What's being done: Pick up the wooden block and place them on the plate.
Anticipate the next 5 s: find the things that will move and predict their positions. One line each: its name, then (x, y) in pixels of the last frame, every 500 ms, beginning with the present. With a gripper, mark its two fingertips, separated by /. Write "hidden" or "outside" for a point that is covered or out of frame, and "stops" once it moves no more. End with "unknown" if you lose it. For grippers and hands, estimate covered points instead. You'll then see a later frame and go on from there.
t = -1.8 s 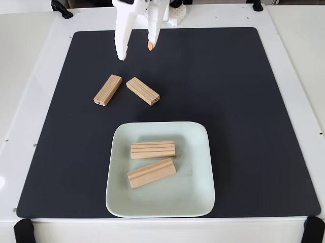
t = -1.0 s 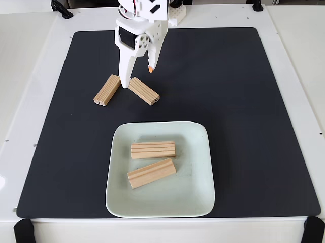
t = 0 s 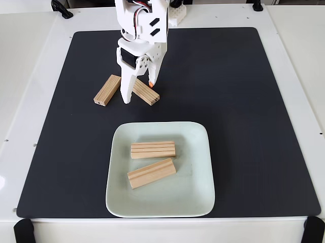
wooden block: (143, 91) (143, 91) (142, 92) (141, 87) (137, 54) (138, 27) (138, 35) (131, 64) (127, 106) (136, 135) (142, 152)
gripper: (150, 89)/(131, 101) (150, 92)/(131, 105) (149, 93)/(143, 97) (149, 91)/(143, 95) (145, 52)/(137, 53) (146, 27)/(138, 27) (146, 36)/(143, 37) (138, 61)/(134, 63) (133, 105)/(131, 109) (144, 133)/(142, 137) (153, 139)/(151, 149)

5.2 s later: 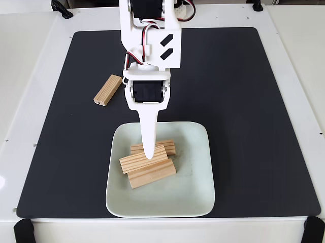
gripper: (153, 139)/(150, 152) (149, 119)/(148, 120) (133, 62)/(133, 63) (107, 21)/(107, 21) (97, 33)/(97, 33) (76, 55)/(76, 55) (97, 74)/(97, 74) (107, 84)/(107, 84) (109, 92)/(85, 86) (115, 99)/(93, 94) (115, 100)/(93, 95)

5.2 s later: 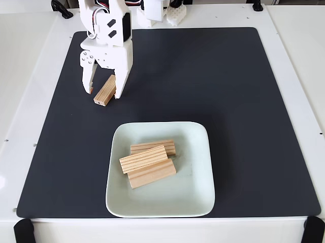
wooden block: (108, 90) (108, 90) (108, 90) (108, 90) (109, 91) (100, 68) (107, 42) (115, 37) (117, 47) (120, 54) (123, 72)
gripper: (114, 100)/(93, 95) (115, 102)/(95, 97) (115, 102)/(95, 98) (116, 102)/(96, 98) (116, 102)/(109, 101) (102, 82)/(94, 81) (118, 25)/(106, 23) (118, 41)/(115, 40) (125, 50)/(125, 52) (132, 57)/(131, 59) (134, 74)/(134, 76)

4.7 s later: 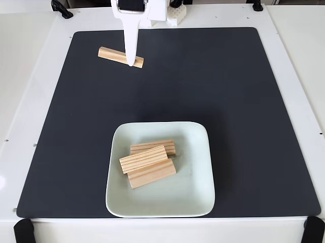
wooden block: (121, 57) (129, 90) (144, 120) (151, 135) (149, 139) stops
gripper: (131, 62)/(130, 63) (136, 90)/(135, 93) (164, 124)/(163, 128) (166, 134)/(165, 138) (163, 134)/(158, 152) (168, 124)/(167, 125) (177, 91)/(177, 92) (174, 55)/(174, 55) (171, 44)/(171, 44) (169, 50)/(169, 50) (158, 54)/(158, 54)

